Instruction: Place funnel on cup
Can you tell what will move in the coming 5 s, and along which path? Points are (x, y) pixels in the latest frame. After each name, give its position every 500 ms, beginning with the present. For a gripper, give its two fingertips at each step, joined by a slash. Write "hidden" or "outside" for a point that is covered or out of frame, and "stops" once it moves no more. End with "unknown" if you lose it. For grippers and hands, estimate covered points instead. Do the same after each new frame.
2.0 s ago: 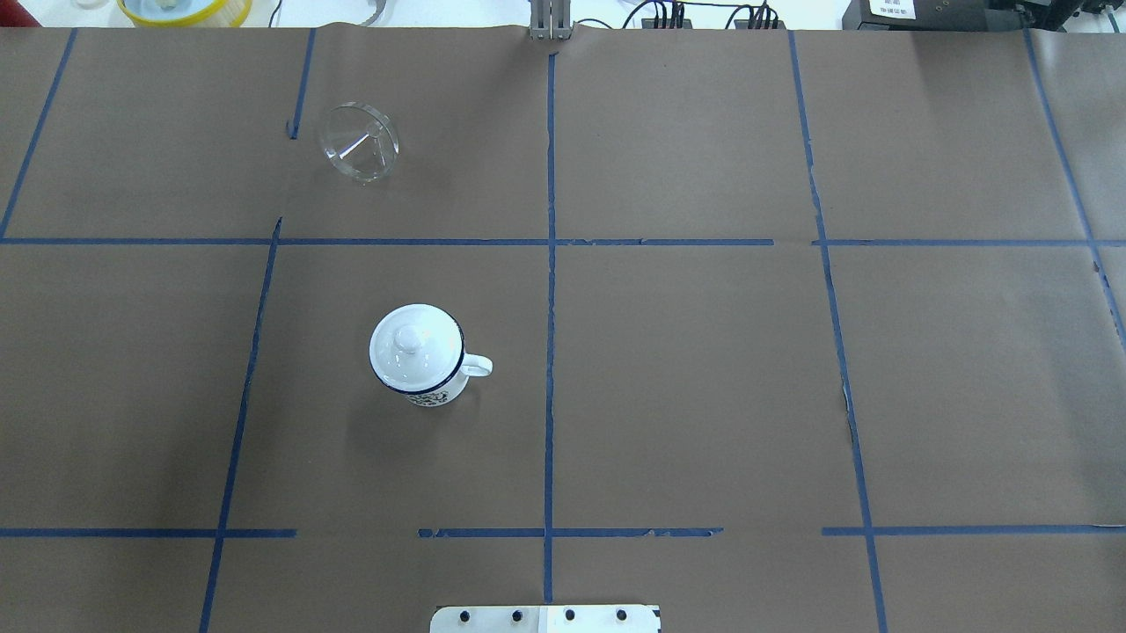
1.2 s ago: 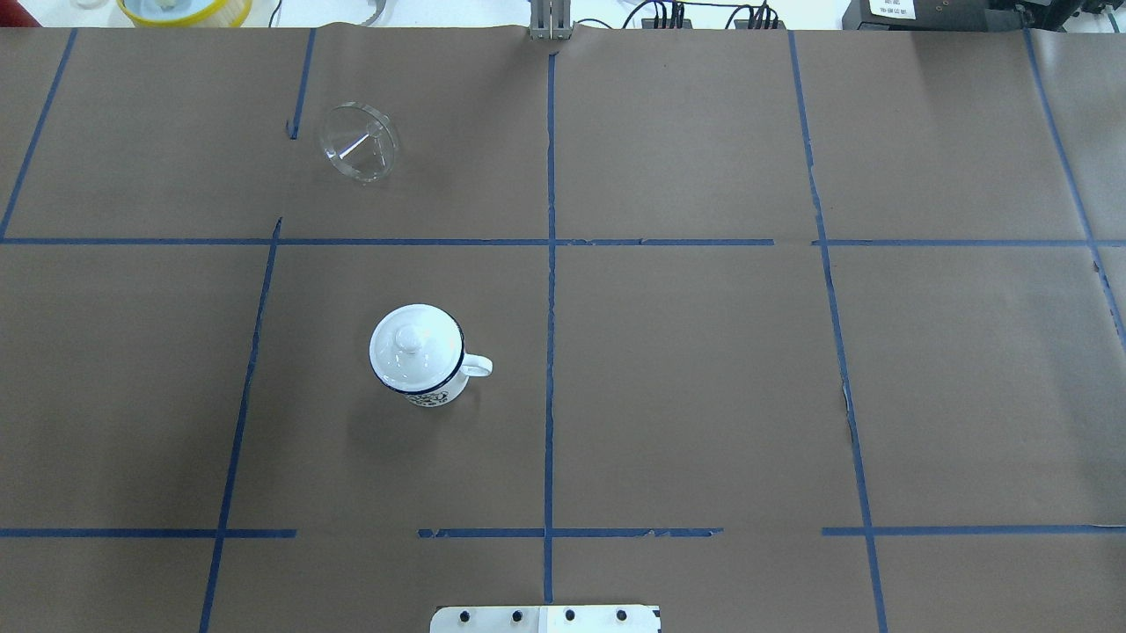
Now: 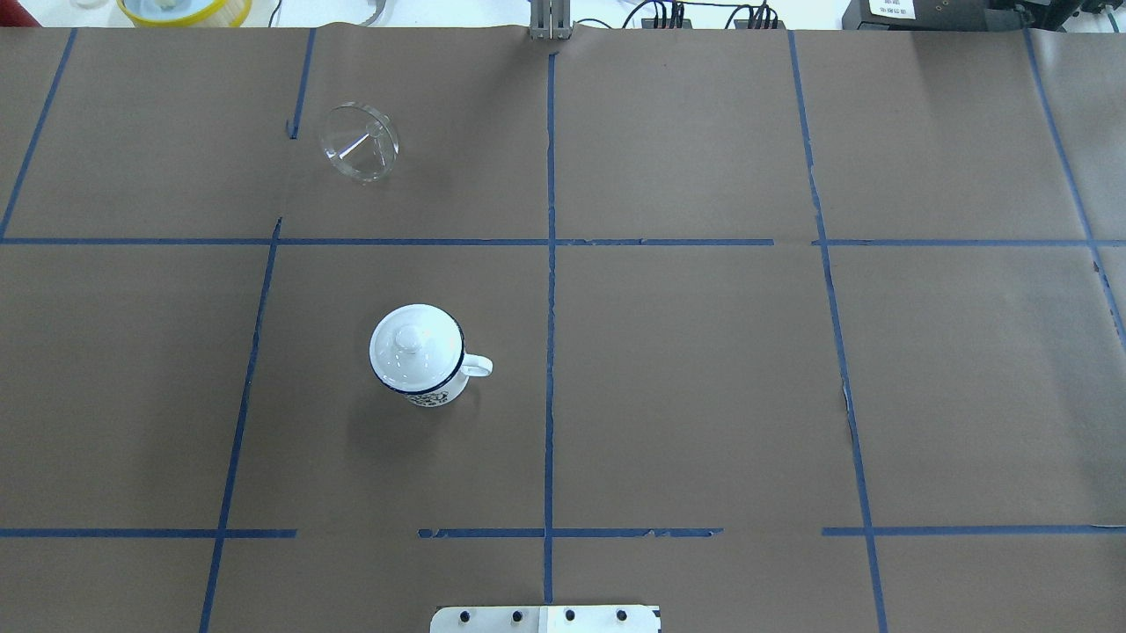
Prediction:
robot's left gripper: outside (198, 195)/(272, 181) (344, 286)/(423, 266) (370, 329)/(446, 311) (377, 337)/(451, 318) (379, 334)/(451, 316) (373, 337)/(446, 320) (374, 339)/(446, 322) (374, 339)/(446, 322) (380, 339)/(443, 324) (395, 338)/(433, 329)

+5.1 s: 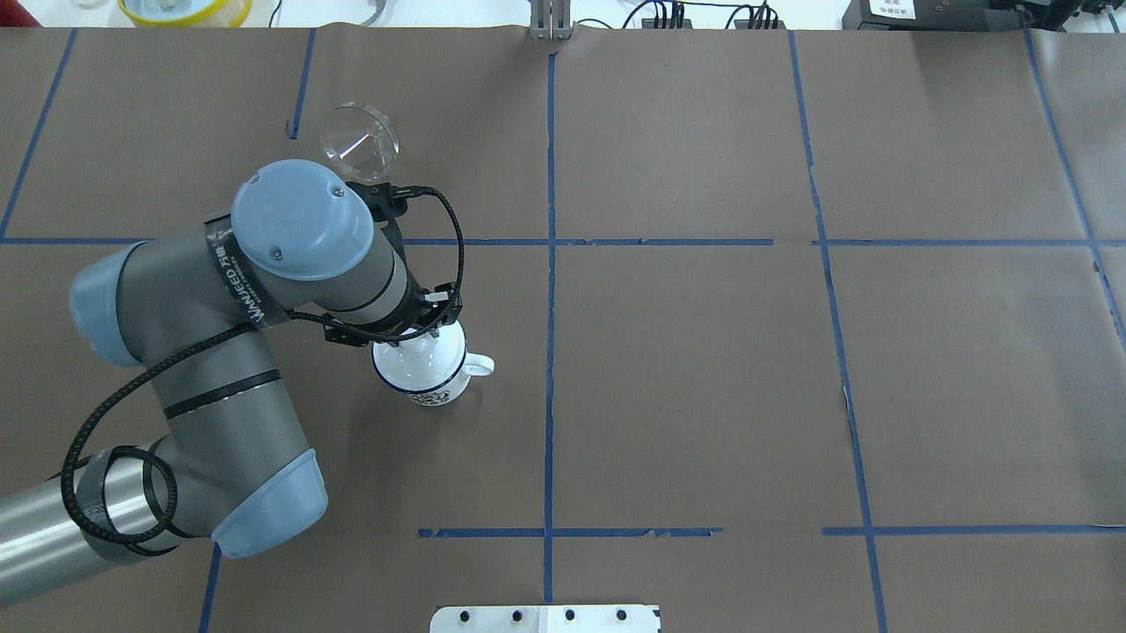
white round lid: (419, 346) (384, 345) (350, 344) (316, 344) (287, 361) (290, 363) (295, 364) (299, 363) stops
robot's left gripper: (395, 338)/(433, 329) (400, 336)/(429, 330) (384, 322)/(413, 317) (264, 340)/(295, 340) (262, 350)/(288, 351) (270, 352)/(294, 354) (275, 353)/(299, 354) (278, 353)/(302, 354) (282, 350)/(309, 352) (263, 329)/(329, 330) (273, 242)/(336, 209)

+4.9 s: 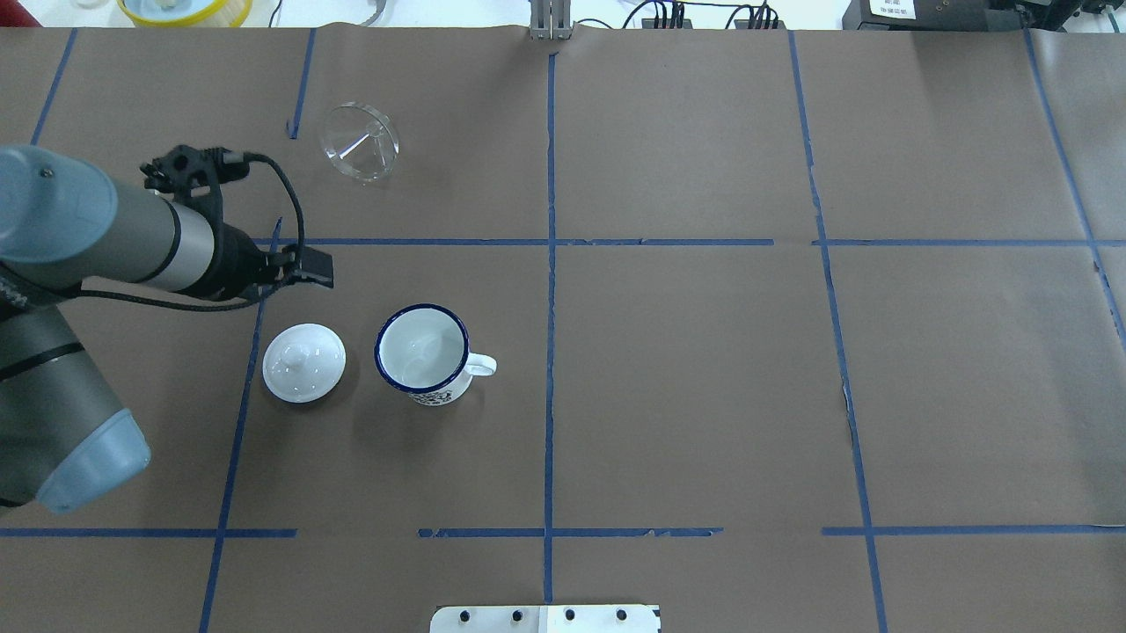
clear glass funnel: (359, 142) (359, 142) (359, 142) (359, 142) (359, 142) (359, 142) (362, 140) (370, 112) (392, 96) (384, 115) (348, 186)
robot's left gripper: (268, 251)/(333, 224) (328, 187)/(363, 127) (352, 160)/(365, 99) (352, 156)/(357, 96) (350, 138)/(353, 84) (357, 129)/(359, 85) (363, 114)/(364, 95) (365, 79)/(366, 76) (399, 47)/(399, 44) (404, 52)/(404, 49) (377, 129)/(379, 126)

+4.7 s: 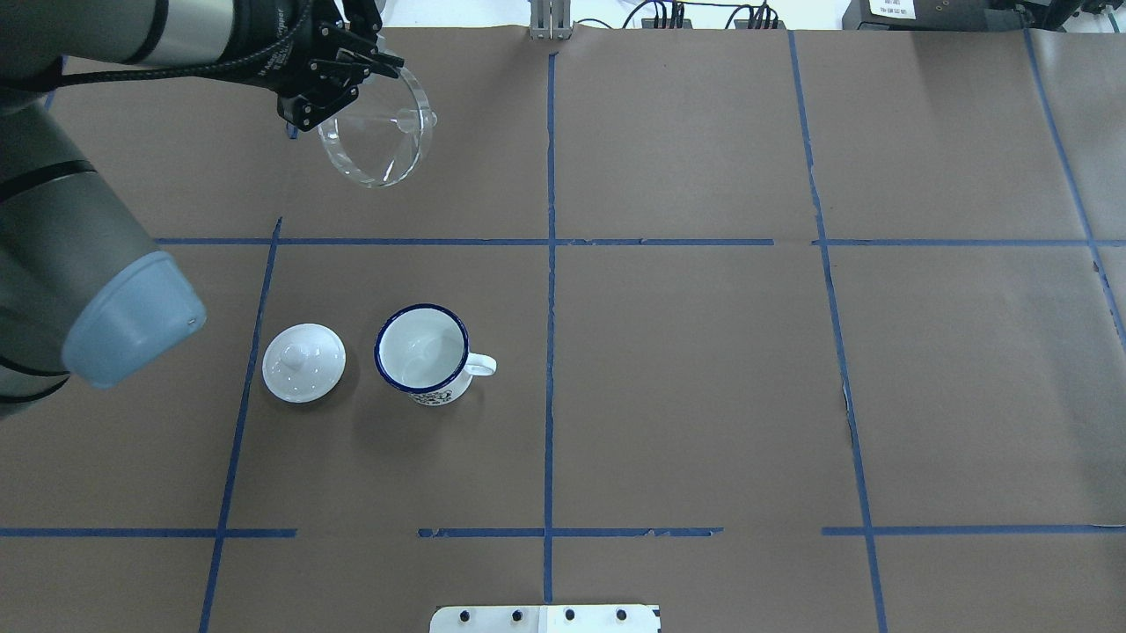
clear glass funnel: (375, 127) (337, 211) (350, 240) (373, 261) (391, 292) (407, 324) (415, 343) stops
robot's left gripper: (393, 69)/(394, 65) (376, 161)/(378, 158) (388, 212)/(391, 210) (419, 237)/(422, 235) (441, 291)/(444, 290) (454, 317)/(456, 316) (446, 328)/(449, 327) (450, 330)/(452, 330) (456, 329)/(458, 328) (455, 328)/(457, 328) (436, 321)/(476, 308)

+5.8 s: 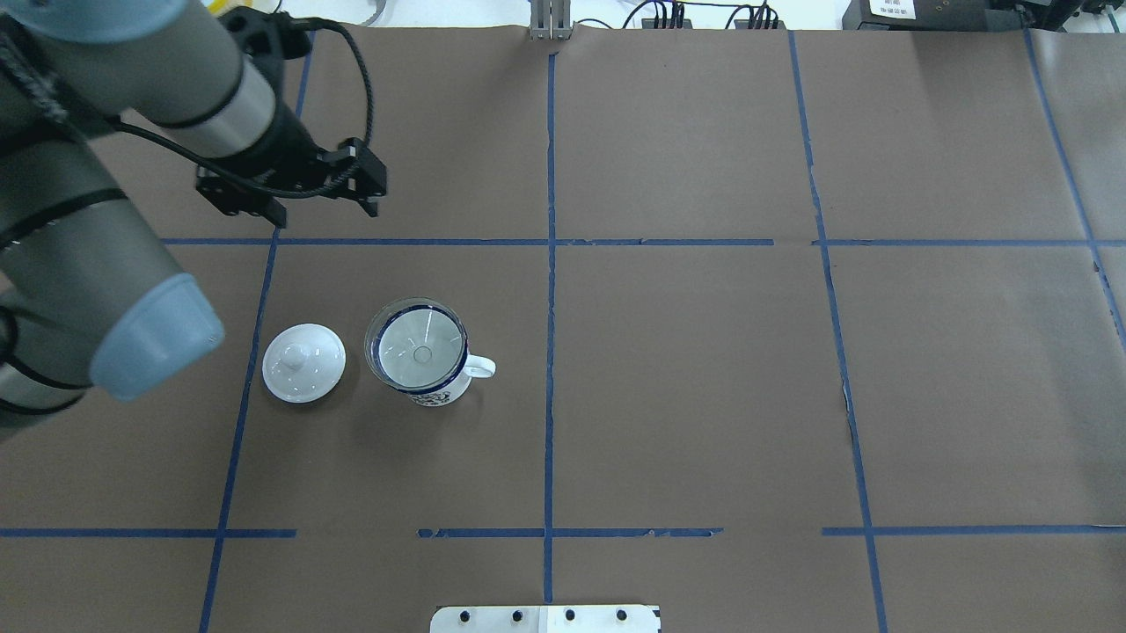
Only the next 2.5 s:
robot's left gripper: (135, 163)/(218, 169) outside outside outside outside outside

